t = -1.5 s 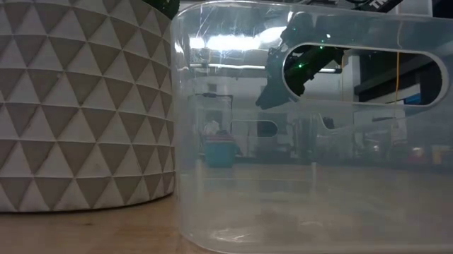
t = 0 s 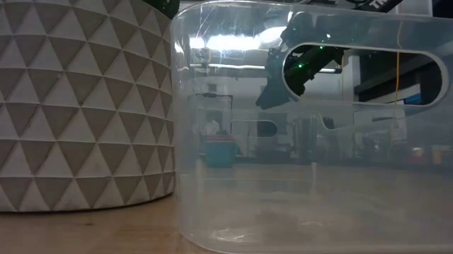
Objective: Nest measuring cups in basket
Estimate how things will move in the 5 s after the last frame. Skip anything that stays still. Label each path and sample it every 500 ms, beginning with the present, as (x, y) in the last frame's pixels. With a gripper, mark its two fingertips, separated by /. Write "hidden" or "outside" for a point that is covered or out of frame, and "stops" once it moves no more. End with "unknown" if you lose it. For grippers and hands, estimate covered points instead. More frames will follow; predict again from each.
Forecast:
green measuring cup: hidden hidden hidden hidden hidden hidden (192, 108) (209, 90) (228, 59) (233, 51) (234, 48)
robot's left gripper: (149, 153)/(147, 154) (149, 154)/(146, 154) (142, 160)/(139, 162) (145, 160)/(143, 161) (146, 160)/(144, 162) (152, 152)/(150, 153) (177, 136)/(176, 136) (226, 76)/(226, 70) (244, 29)/(243, 21) (250, 19)/(249, 11) (252, 17)/(251, 9)
robot's right gripper: (257, 105)/(262, 108) (257, 105)/(262, 108) (257, 105)/(262, 107) (257, 105)/(262, 108) (257, 105)/(262, 108) (257, 105)/(262, 108) (257, 105)/(262, 108) (256, 104)/(261, 106) (239, 70)/(240, 75) (235, 55)/(237, 60) (235, 53)/(236, 55)

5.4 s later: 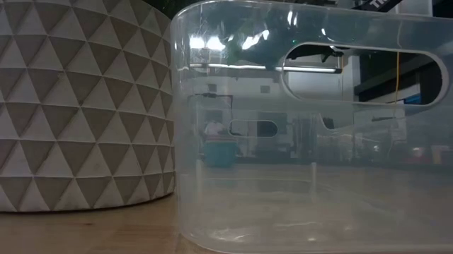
green measuring cup: (234, 48) (237, 55) (243, 73) (249, 90) (249, 95) (237, 92) (224, 89) (224, 103) (222, 119) (222, 122) (221, 139)
robot's left gripper: (252, 19)/(251, 11) (251, 28)/(252, 20) (248, 37)/(249, 29) (240, 48)/(243, 44) (207, 53)/(208, 50) (185, 83)/(185, 81) (184, 96)/(183, 94) (187, 97)/(187, 96) (187, 122)/(189, 123) (197, 136)/(199, 137) (198, 138)/(200, 139)
robot's right gripper: (236, 54)/(236, 55) (237, 60)/(237, 60) (240, 74)/(241, 74) (252, 97)/(252, 98) (256, 101)/(256, 102) (242, 69)/(242, 70) (228, 94)/(229, 94) (228, 111)/(228, 111) (228, 124)/(229, 124) (229, 128)/(229, 129) (228, 129)/(230, 131)

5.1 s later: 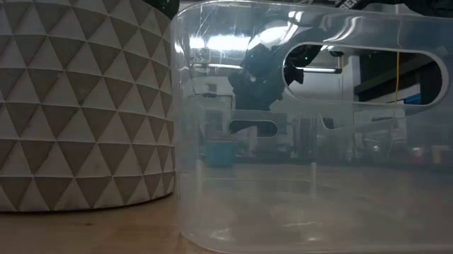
robot's left gripper: (198, 138)/(200, 139) (198, 138)/(200, 139) (193, 138)/(196, 140) stops
robot's right gripper: (228, 129)/(230, 131) (228, 127)/(231, 131) (234, 119)/(237, 122) (244, 129)/(247, 132) (245, 132)/(247, 134) (245, 132)/(247, 134) (245, 132)/(247, 134) (244, 131)/(247, 133) (242, 130)/(246, 132) stops

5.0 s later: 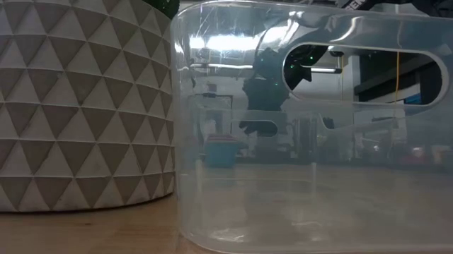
robot's right gripper: (241, 127)/(246, 132) (241, 123)/(245, 131) (241, 126)/(245, 132) (245, 117)/(249, 127) (240, 121)/(245, 133) (232, 124)/(237, 136) (231, 121)/(240, 141) (226, 123)/(235, 145) (214, 121)/(220, 144) stops

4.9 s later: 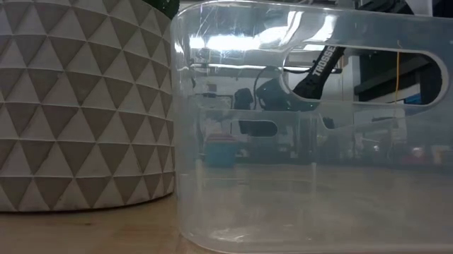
robot's left gripper: (191, 139)/(196, 139) (191, 139)/(196, 139) (190, 139)/(195, 139) (184, 151)/(189, 149) (187, 154)/(193, 152) (196, 144)/(202, 141) (190, 151)/(196, 148) (189, 149)/(195, 147) (189, 149)/(195, 147) (192, 146)/(198, 143) (195, 142)/(201, 139)
robot's right gripper: (217, 121)/(224, 145) (214, 121)/(222, 146) (214, 120)/(222, 146) (214, 120)/(222, 146) (214, 120)/(222, 146) (214, 120)/(222, 146) (218, 118)/(225, 144) (219, 121)/(226, 146) (225, 116)/(234, 141) (229, 126)/(241, 149) (225, 127)/(237, 151)

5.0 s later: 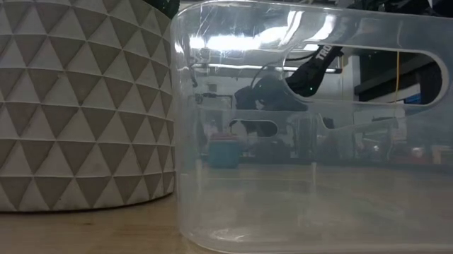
blue stack of nested measuring cups: (224, 151) (228, 151) (239, 152) (240, 152) (240, 152) (243, 152) (252, 151) (252, 151) (251, 151) (253, 150) (255, 148)
robot's left gripper: (195, 142)/(201, 139) (206, 159)/(213, 156) (220, 154)/(226, 151) (220, 154)/(226, 151) (220, 154)/(226, 151) (220, 154)/(227, 151) (220, 154)/(226, 151) (220, 153)/(226, 151) (217, 152)/(224, 150) (224, 142)/(231, 139) (224, 142)/(231, 139)
robot's right gripper: (225, 127)/(237, 151) (221, 129)/(234, 152) (221, 127)/(233, 151) (220, 131)/(233, 153) (221, 133)/(233, 153) (224, 138)/(232, 150) (224, 136)/(230, 149) (224, 136)/(230, 150) (225, 132)/(230, 146) (226, 134)/(232, 148) (227, 135)/(231, 145)

